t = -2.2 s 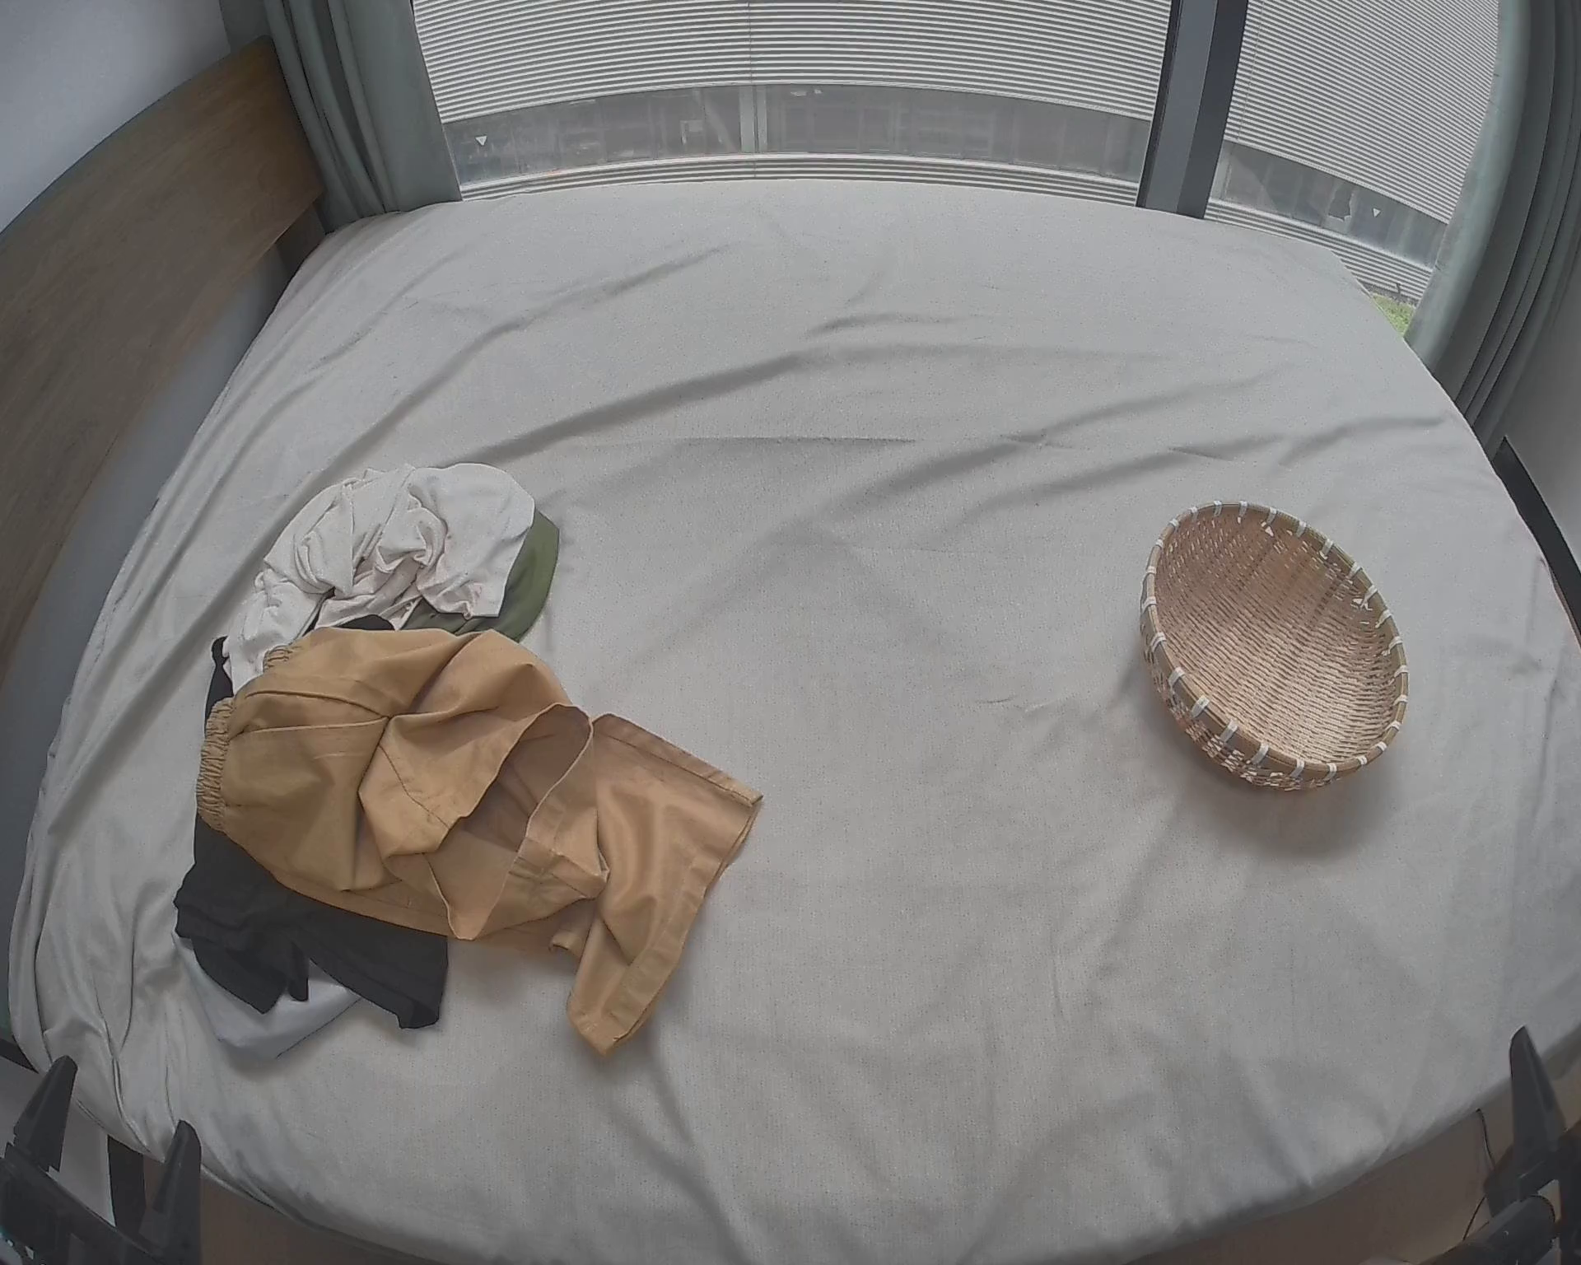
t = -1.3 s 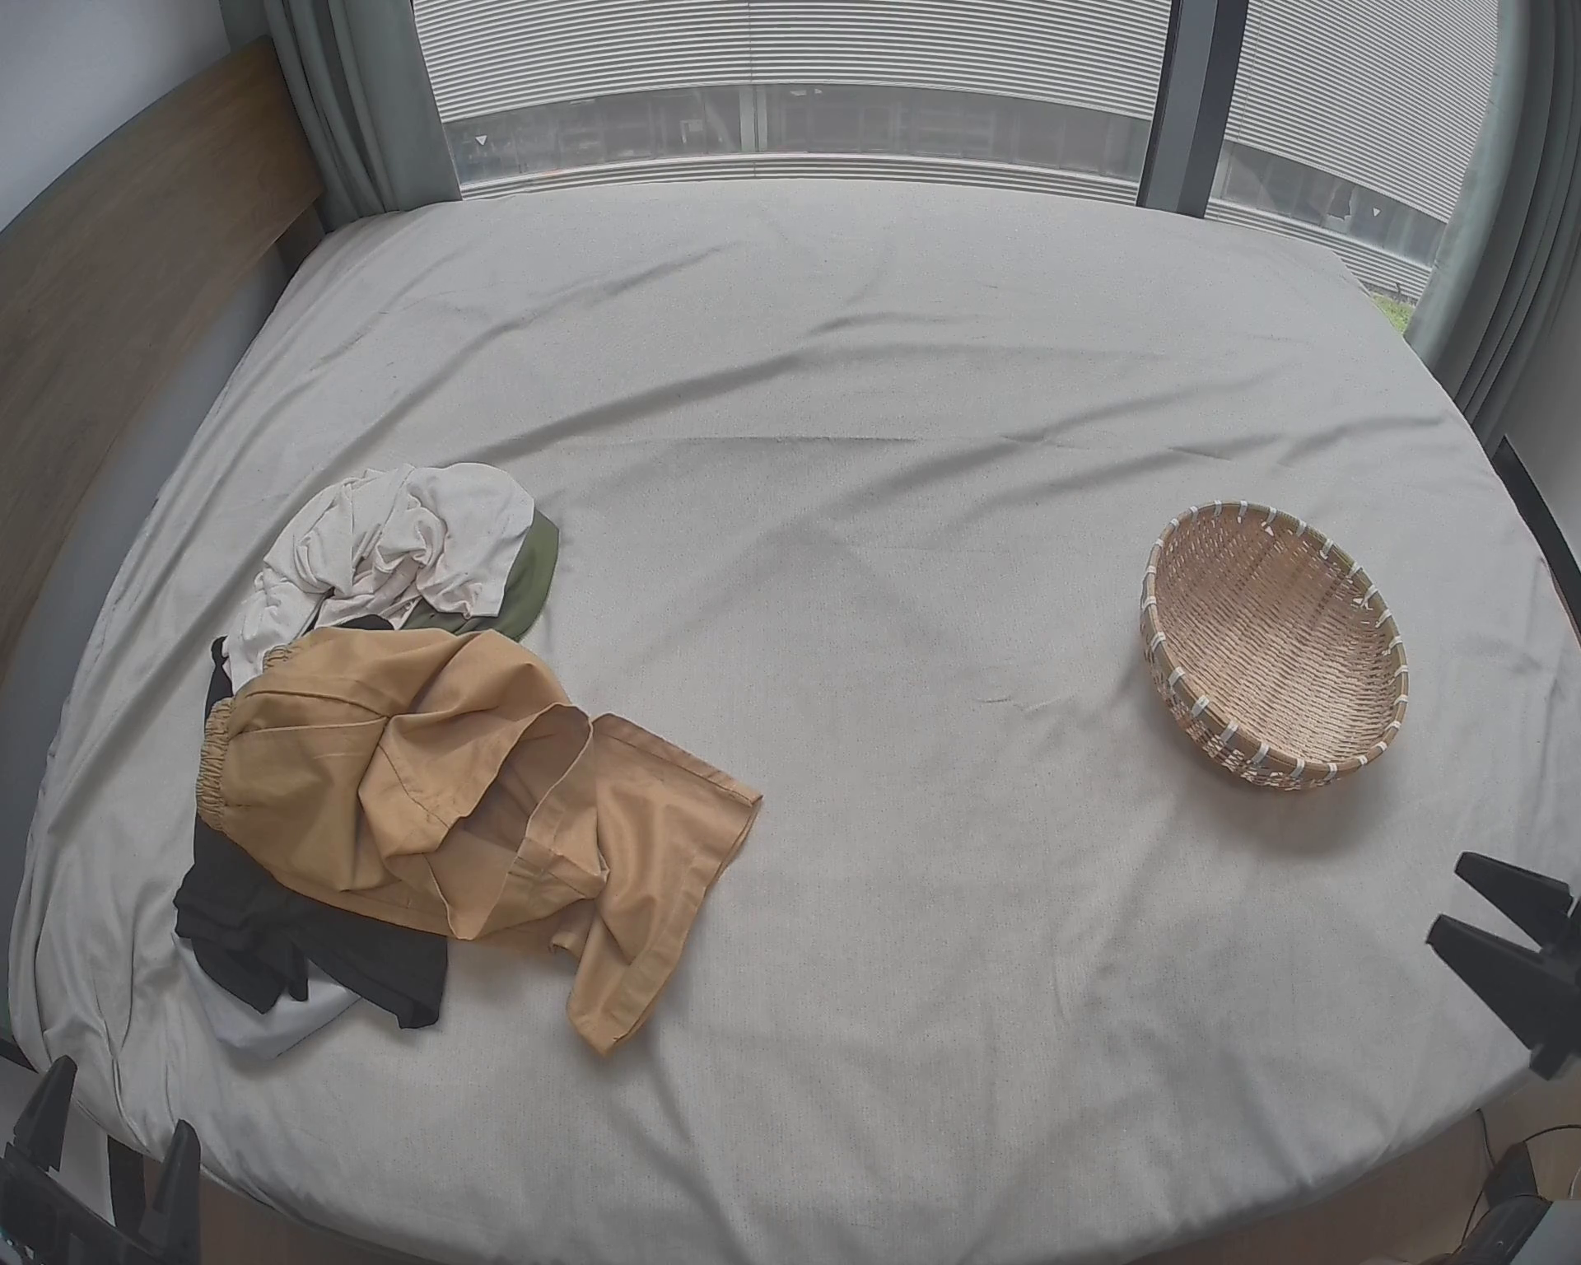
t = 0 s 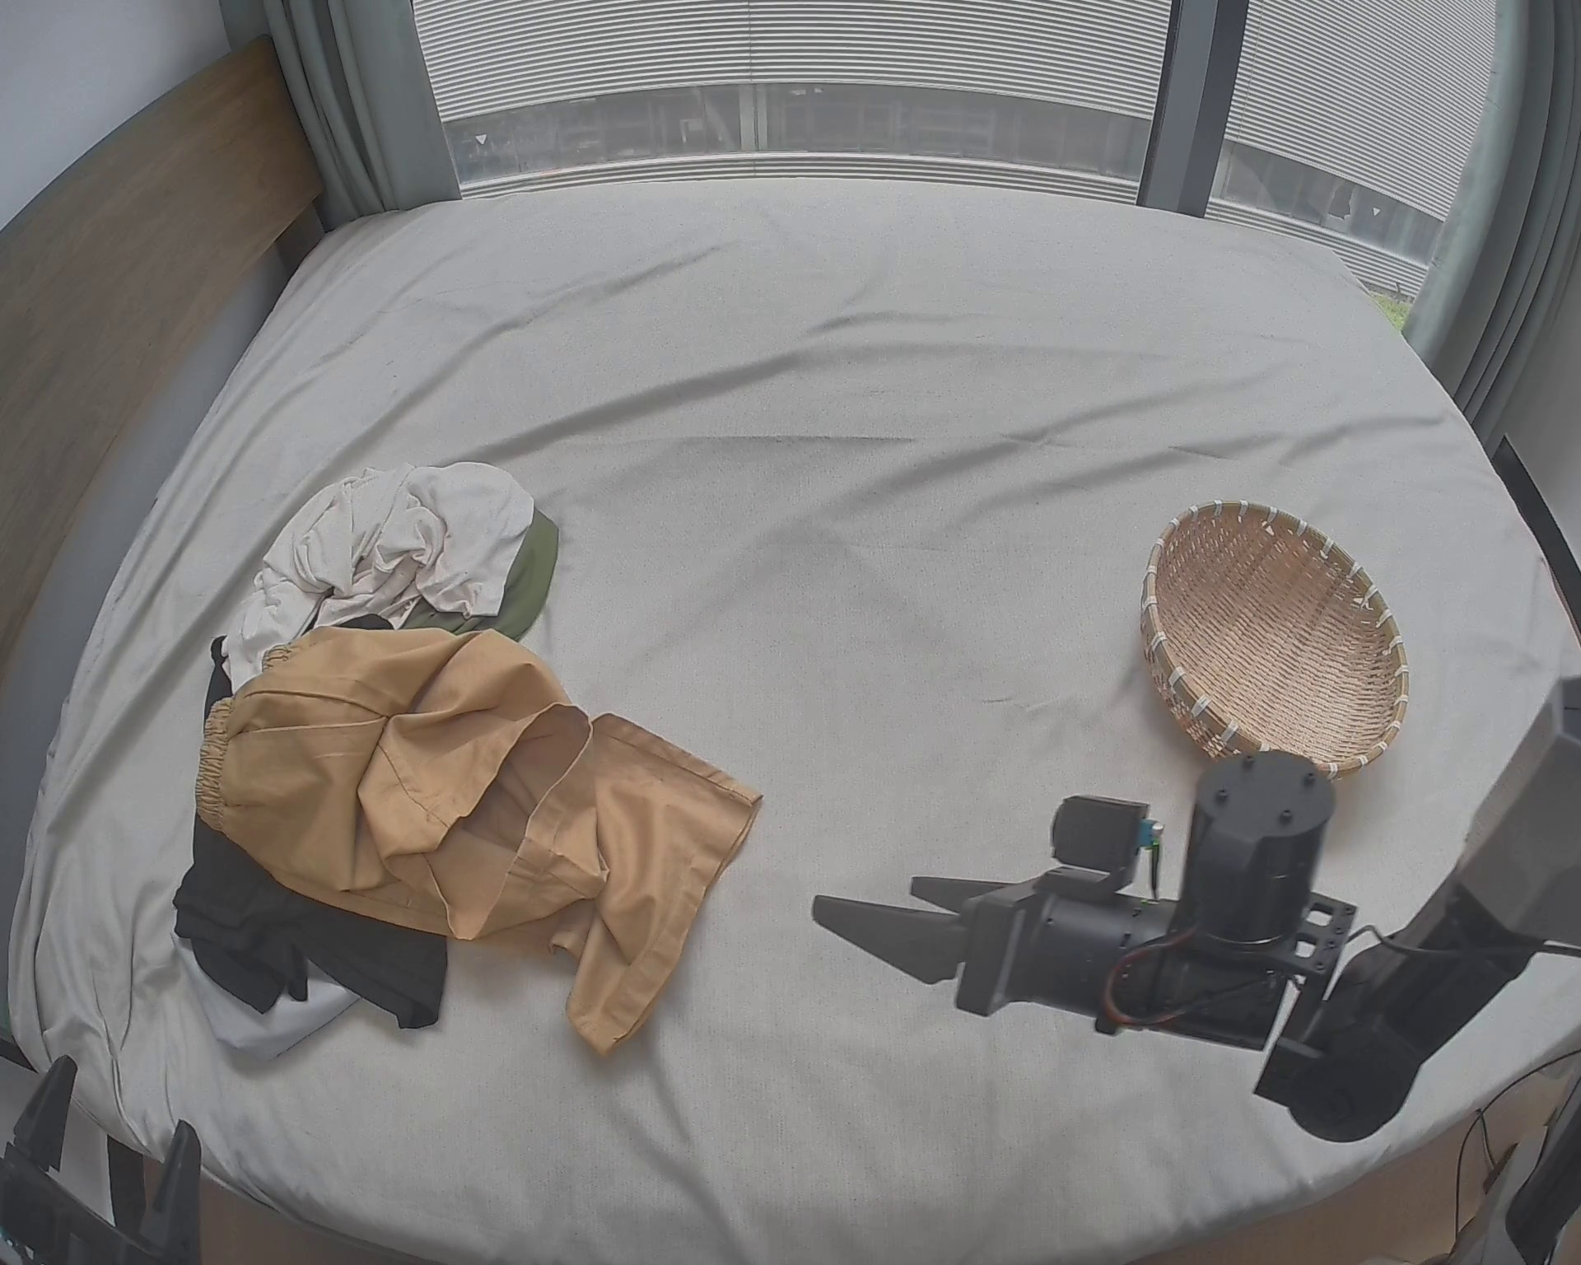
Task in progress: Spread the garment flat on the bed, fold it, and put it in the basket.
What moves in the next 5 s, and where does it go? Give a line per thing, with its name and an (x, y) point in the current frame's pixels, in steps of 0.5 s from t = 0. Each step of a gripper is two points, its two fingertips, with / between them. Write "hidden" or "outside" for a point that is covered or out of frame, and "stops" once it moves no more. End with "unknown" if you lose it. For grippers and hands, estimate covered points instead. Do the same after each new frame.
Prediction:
tan shorts: (469, 808) (469, 808) (469, 808) (471, 808) (480, 813) (523, 841) (616, 869) (750, 894) (799, 904) stops
robot's right gripper: (809, 893)/(906, 875) (691, 913)/(797, 910) (635, 894)/(744, 908) (591, 893)/(704, 913) (648, 883)/(671, 889) (708, 893)/(714, 894) (862, 924)/(869, 925) (1064, 921)/(1070, 921) (1050, 907)/(1115, 906) (982, 845)/(1084, 836) (864, 918)/(967, 911)

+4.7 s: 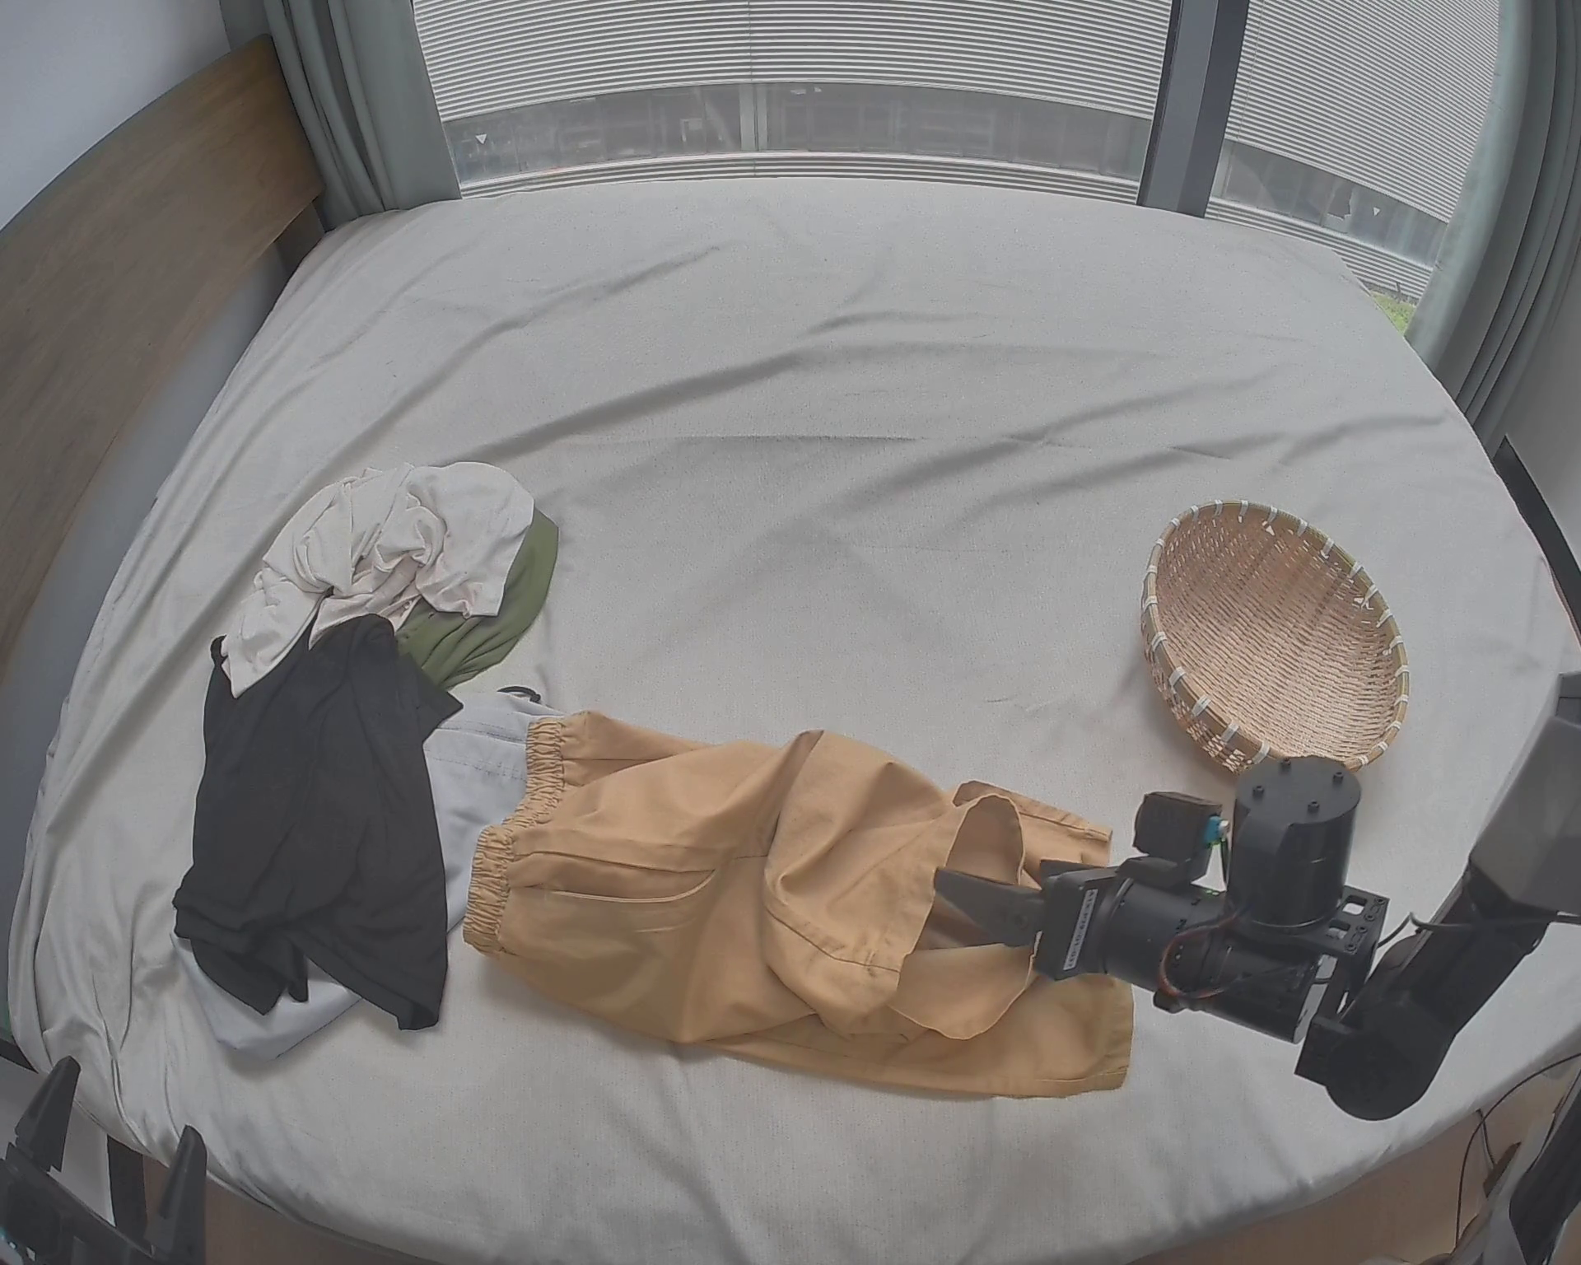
robot's left gripper: (76, 1059)/(190, 1129) (75, 1059)/(190, 1129) (75, 1059)/(189, 1129) (75, 1059)/(189, 1129) (75, 1059)/(189, 1128) (74, 1058)/(188, 1127) outside/(65, 1038) (161, 805)/(211, 800) (297, 795)/(365, 770) (361, 833)/(422, 833) (418, 842)/(475, 856)
robot's right gripper: (934, 870)/(1036, 862) (836, 921)/(939, 919) (814, 919)/(855, 921) (838, 911)/(844, 912) (766, 916)/(863, 925) (800, 921)/(804, 921) (821, 924)/(825, 924) (875, 887)/(880, 887) (909, 855)/(913, 856) stops

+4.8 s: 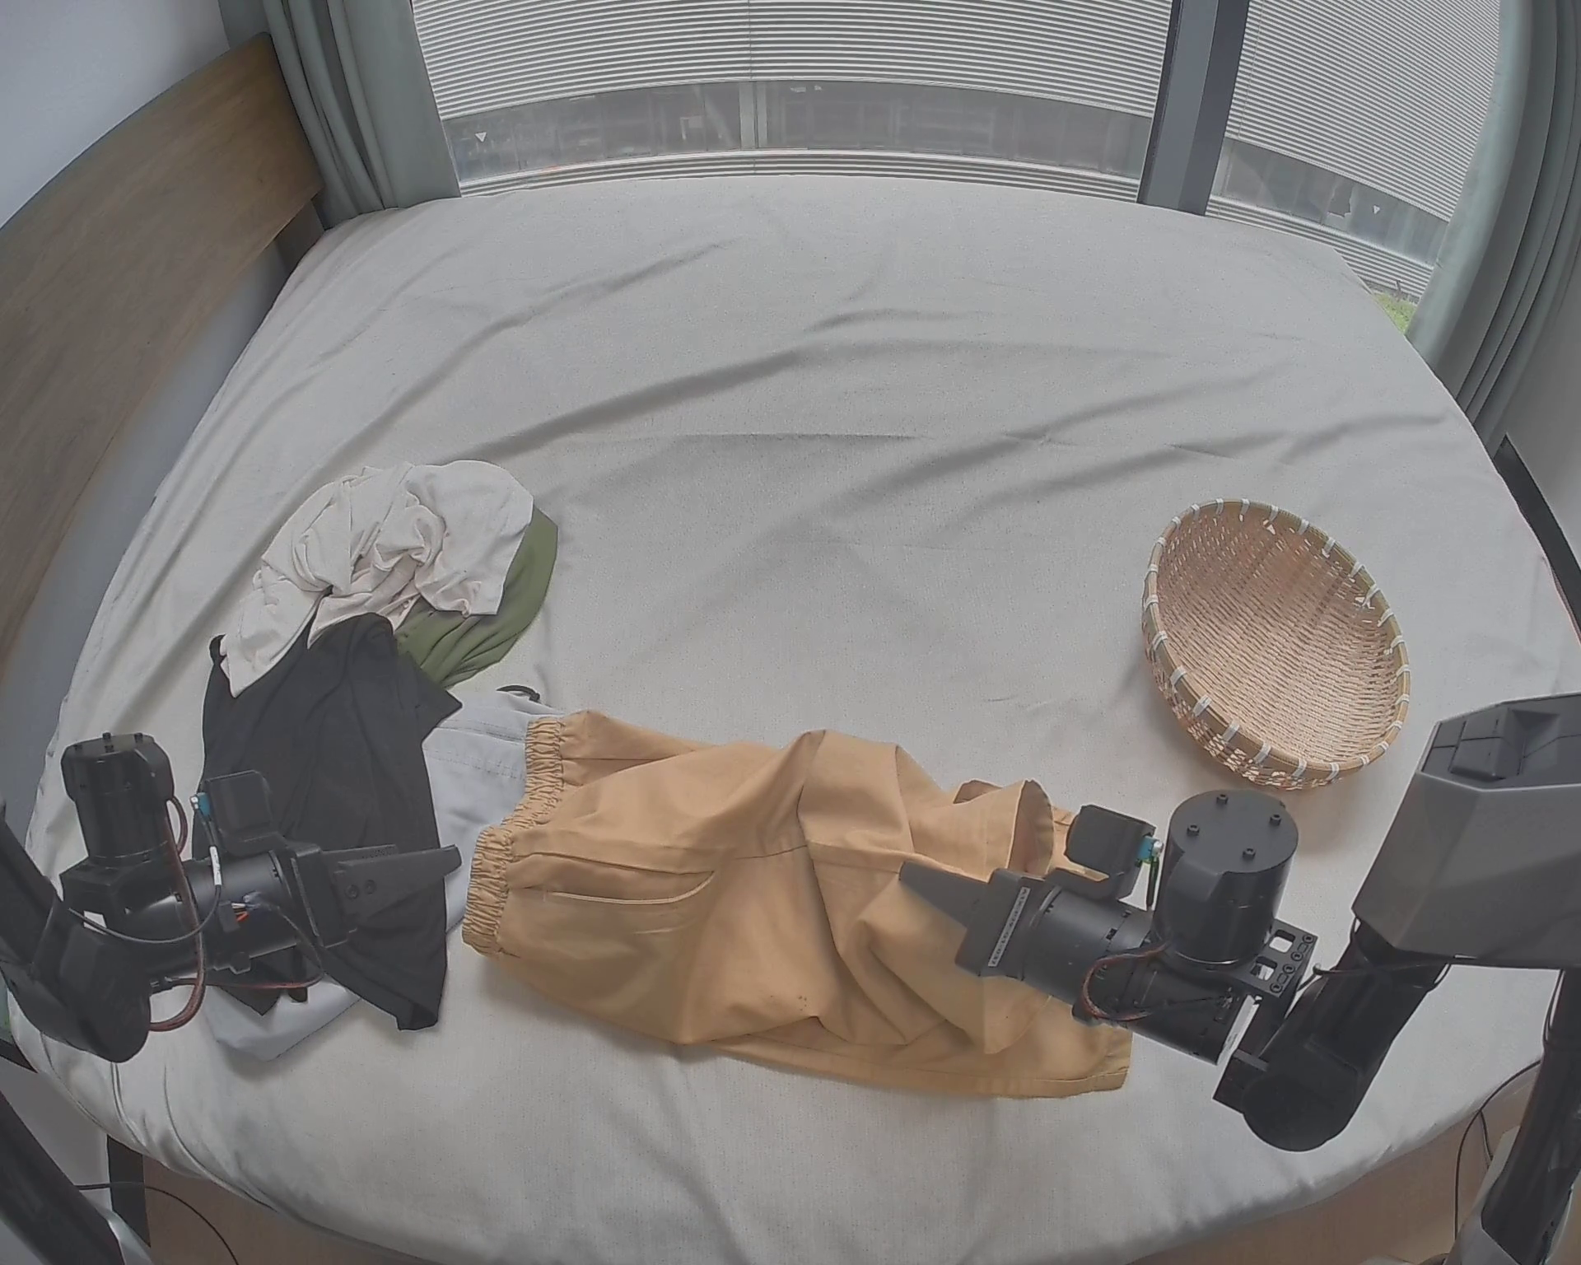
tan shorts: (798, 904) (798, 904) (798, 904) (800, 904) (803, 904) (795, 887) (789, 861) (779, 825) (767, 802) (770, 794) (779, 778)
robot's left gripper: (396, 847)/(454, 853) (465, 861)/(523, 879) (503, 872)/(551, 889) (541, 859)/(589, 890) (577, 873)/(580, 875) (541, 796)/(543, 797) (491, 748)/(492, 749) (396, 670)/(397, 669) (349, 646)/(349, 645) (350, 646)/(350, 645) (380, 569)/(381, 567)
robot's right gripper: (909, 859)/(913, 860) (910, 859)/(914, 859) (909, 856)/(913, 857) (909, 863)/(914, 863) (914, 861)/(918, 862) (984, 851)/(988, 852) (1083, 728)/(1086, 730) (1119, 593)/(1121, 596) (1130, 553)/(1133, 556) (1136, 540)/(1138, 543) (1112, 499)/(1114, 502)

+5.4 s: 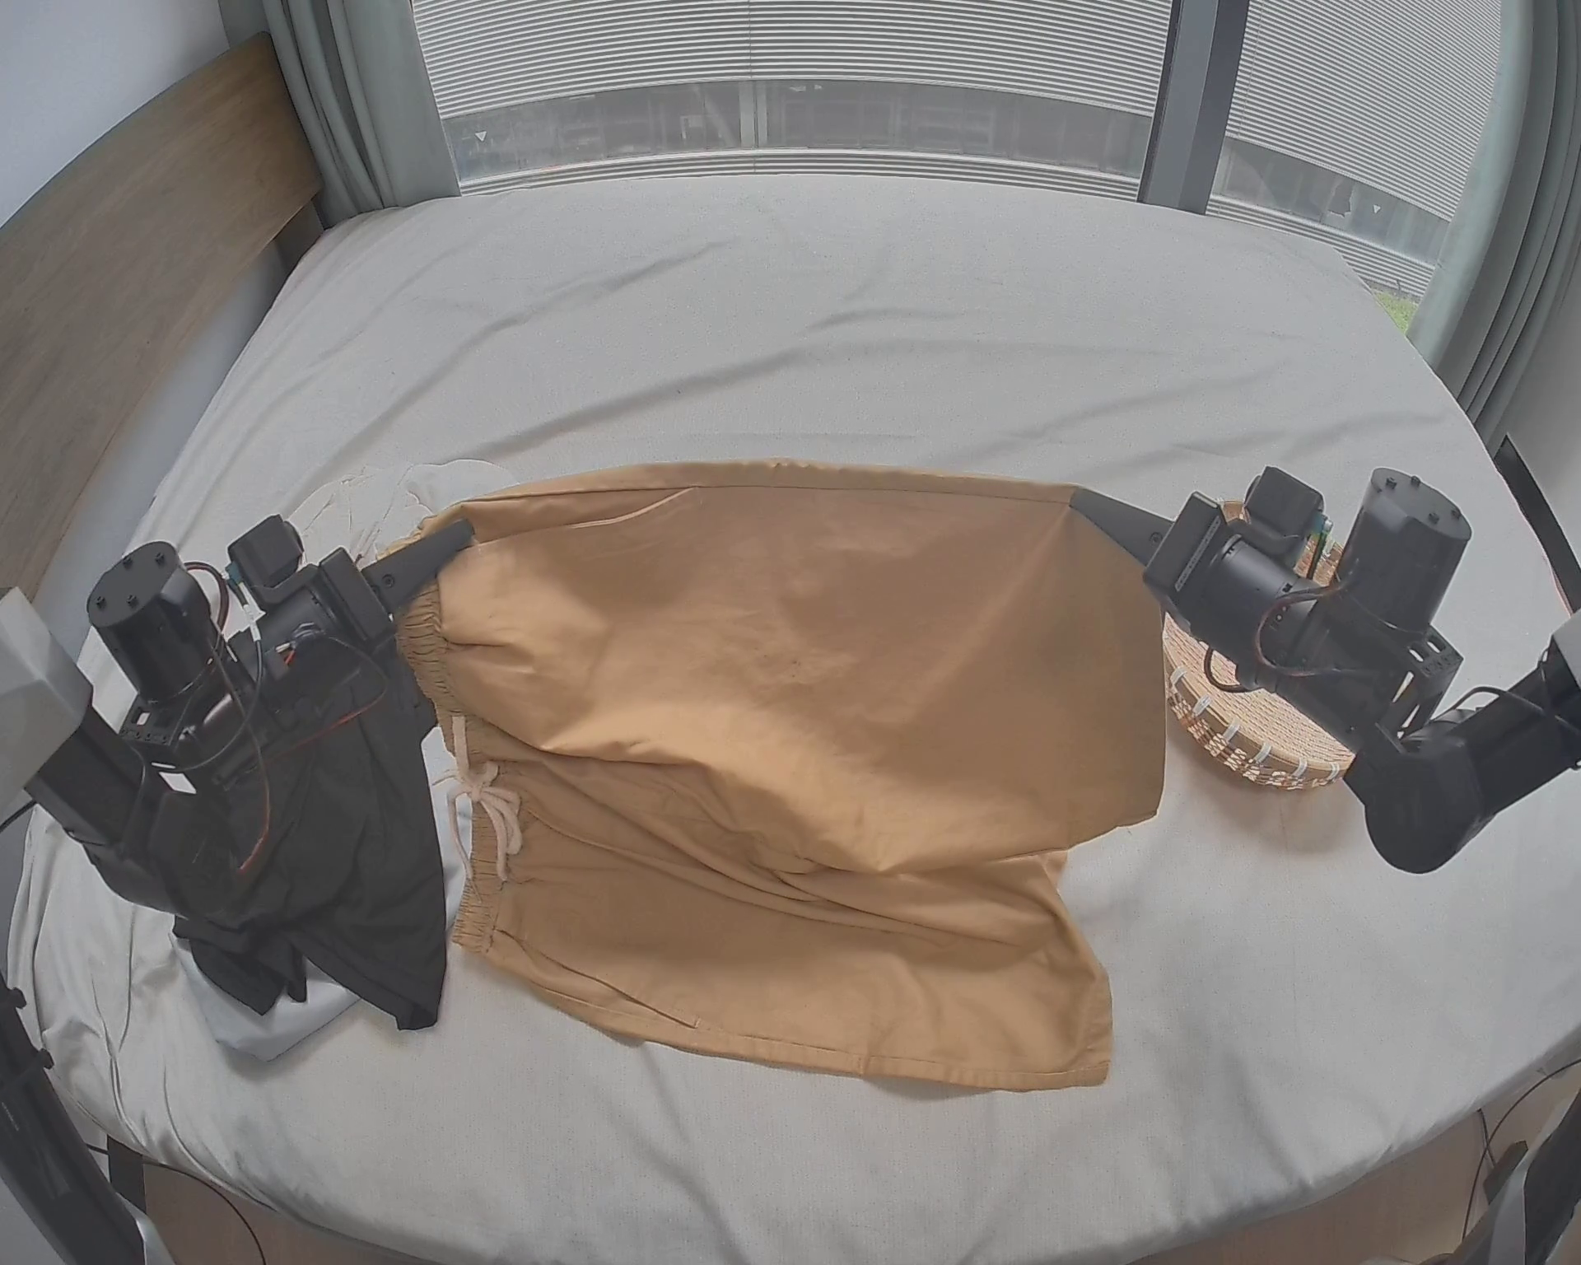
tan shorts: (790, 761) (790, 768) (790, 794) (790, 815) stops
robot's left gripper: (467, 529)/(469, 526) (494, 524)/(497, 522) (483, 556)/(526, 502) (462, 617)/(513, 558) (457, 752)/(504, 720) (450, 777)/(495, 754) (444, 784)/(490, 763) (440, 790)/(489, 774) (437, 805)/(486, 788) (437, 866)/(494, 856) (438, 921)/(502, 910)
robot's right gripper: (1081, 486)/(1084, 489) (1060, 487)/(1063, 489) (1030, 470)/(1080, 519) (1049, 615)/(1105, 655) (1048, 777)/(1111, 803) (1029, 841)/(1095, 865) (1013, 816)/(1075, 851) (1044, 841)/(1047, 842) (1107, 816)/(1110, 818) (1131, 789)/(1139, 794) (1106, 760)/(1175, 802)

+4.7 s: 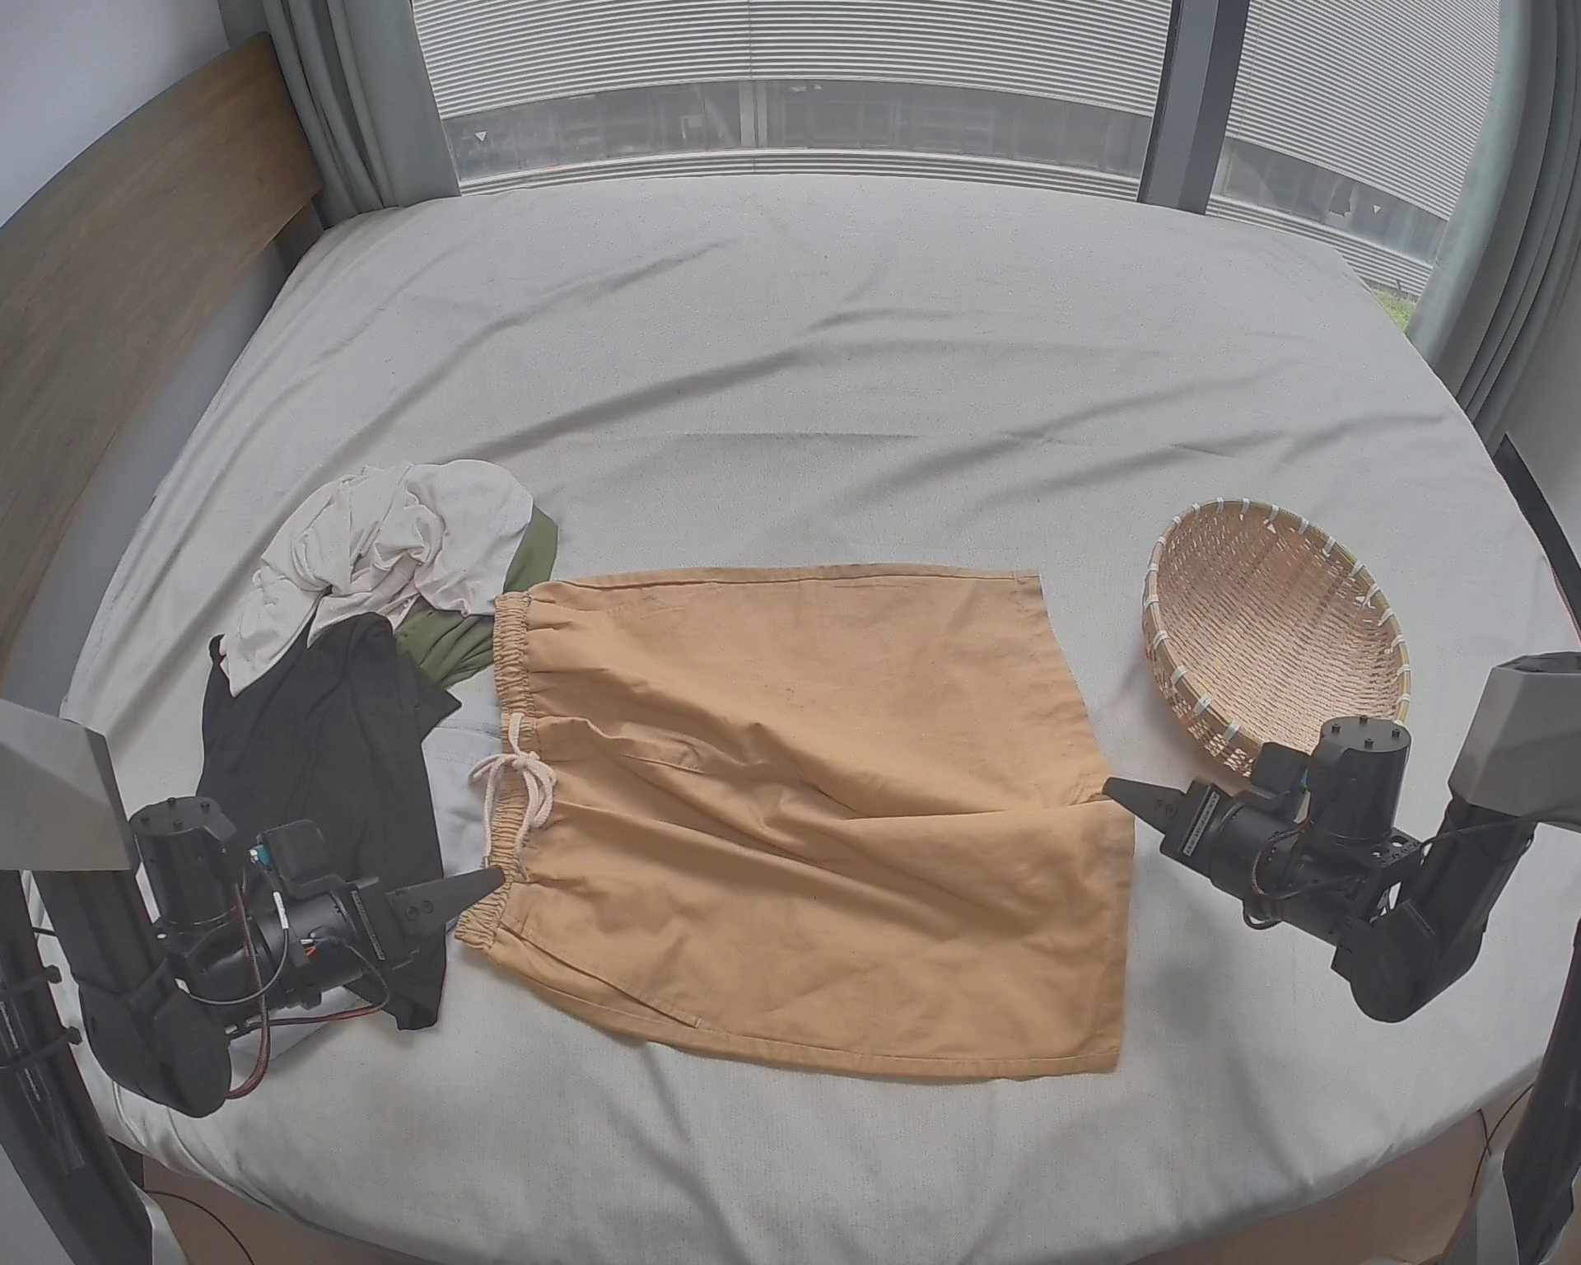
tan shorts: (798, 815) (798, 815) (798, 815) (798, 815) (798, 815) (798, 815) (798, 817) (797, 835) (796, 854) (793, 865) (790, 872)
robot's left gripper: (439, 891)/(497, 879) (447, 936)/(512, 924) (462, 921)/(519, 909) (484, 920)/(488, 919) (478, 922)/(483, 921) (480, 919)/(485, 918) (477, 920)/(482, 919) (473, 953)/(477, 952) (450, 1007)/(455, 1007) (445, 1039)/(450, 1040) (441, 1031)/(446, 1032)
robot's right gripper: (1110, 774)/(1164, 807) (1101, 758)/(1170, 800) (1098, 762)/(1168, 804) (1092, 855)/(1169, 883) (1055, 981)/(1139, 988) (1043, 1044)/(1130, 1046) (1079, 1030)/(1085, 1030) (1110, 1049)/(1116, 1049) (1090, 1100)/(1096, 1100) (1109, 1117)/(1115, 1116) (1109, 1112)/(1115, 1111)

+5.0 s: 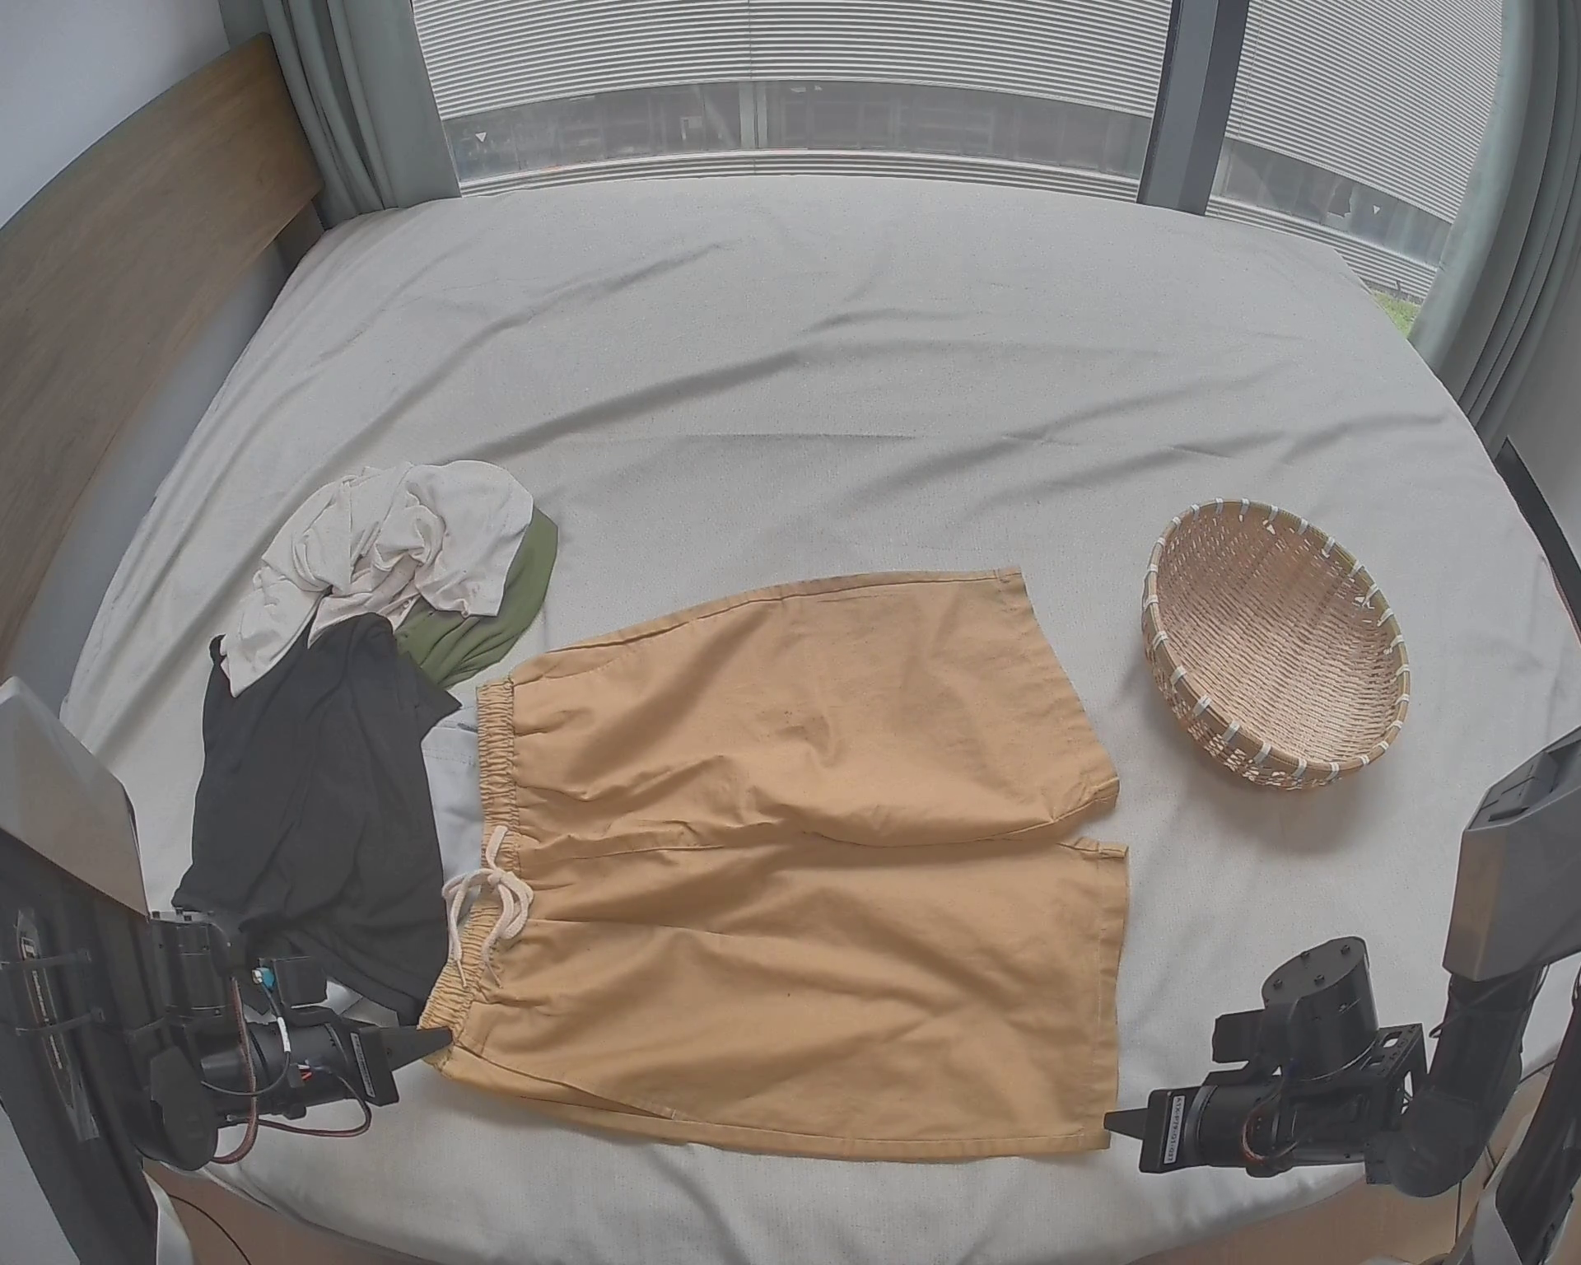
tan shorts: (790, 872) (790, 872) (790, 872) (793, 874) (799, 880) (790, 854) (794, 812) (802, 769) (807, 732) stops
robot's left gripper: (441, 1031)/(446, 1032) (447, 1030)/(452, 1032) (451, 1034)/(457, 1035) (450, 1029)/(455, 1030) (465, 1067)/(470, 1068) (441, 968)/(447, 969) (434, 853)/(439, 853) (423, 768)/(427, 765) (412, 738)/(415, 734) stops
robot's right gripper: (1109, 1112)/(1115, 1111) (1068, 1118)/(1150, 1111) (1026, 1113)/(1111, 1108) (1075, 1132)/(1081, 1132) (1107, 1144)/(1112, 1143) (1113, 1031)/(1118, 1031) (1146, 799)/(1151, 801) (1166, 680)/(1169, 683) (1153, 629)/(1157, 633) (1148, 604)/(1152, 608) (1151, 603)/(1155, 607)

